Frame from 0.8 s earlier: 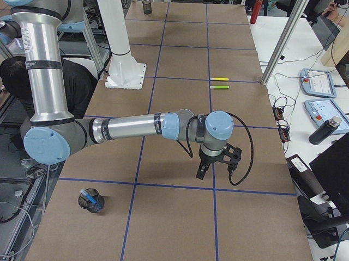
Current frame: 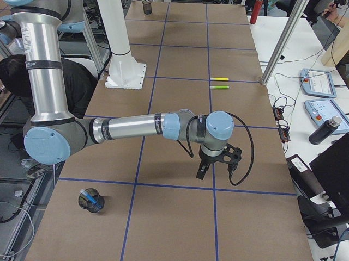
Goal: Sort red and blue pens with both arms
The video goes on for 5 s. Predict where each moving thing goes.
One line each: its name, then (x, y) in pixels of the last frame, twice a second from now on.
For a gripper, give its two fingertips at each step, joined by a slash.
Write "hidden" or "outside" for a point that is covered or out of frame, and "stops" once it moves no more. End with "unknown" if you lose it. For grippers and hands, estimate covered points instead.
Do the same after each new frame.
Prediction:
robot's left gripper: outside outside outside outside outside outside outside outside outside/(200, 0) stops

